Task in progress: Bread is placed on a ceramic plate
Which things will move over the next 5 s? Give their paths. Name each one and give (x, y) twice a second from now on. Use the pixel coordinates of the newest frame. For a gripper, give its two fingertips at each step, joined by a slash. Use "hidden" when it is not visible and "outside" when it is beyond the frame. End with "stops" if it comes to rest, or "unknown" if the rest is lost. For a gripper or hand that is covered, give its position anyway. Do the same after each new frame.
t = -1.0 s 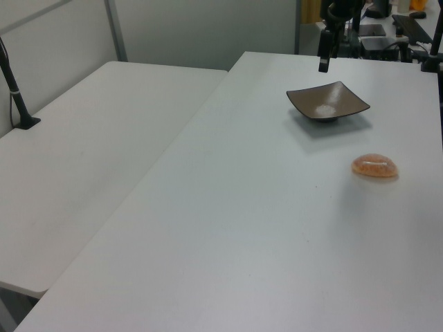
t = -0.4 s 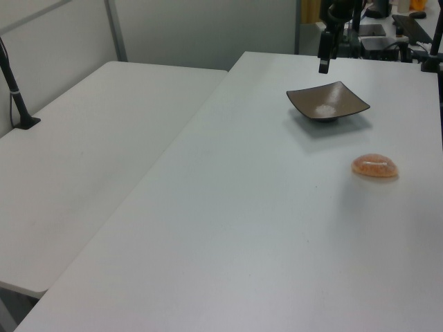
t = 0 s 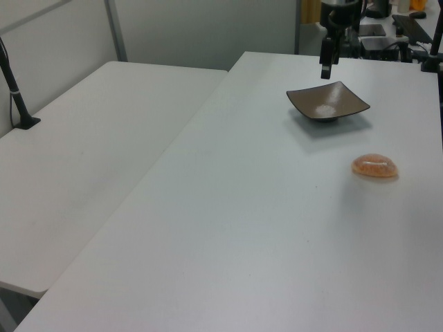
bread roll: (374, 166) (374, 166) (374, 166) (374, 166) (374, 166) (372, 159) (359, 125) (351, 91) (334, 81) (323, 102) (323, 104)
gripper: (334, 64)/(326, 78) (353, 89)/(346, 104) (375, 112)/(370, 128) (381, 136)/(378, 154) (377, 155)/(374, 172) (375, 161)/(374, 168) (361, 126)/(359, 131) (356, 87)/(352, 91) (338, 78)/(333, 82) (333, 86)/(322, 94) (333, 84)/(320, 96)

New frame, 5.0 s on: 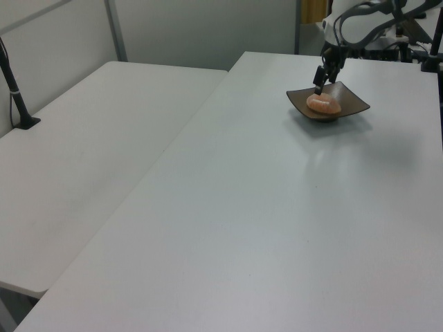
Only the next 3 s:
gripper: (332, 83)/(319, 94) (337, 55)/(322, 64) (350, 46)/(337, 57) (337, 59)/(326, 72) (338, 57)/(328, 71) (339, 56)/(329, 70) (336, 55)/(324, 68)

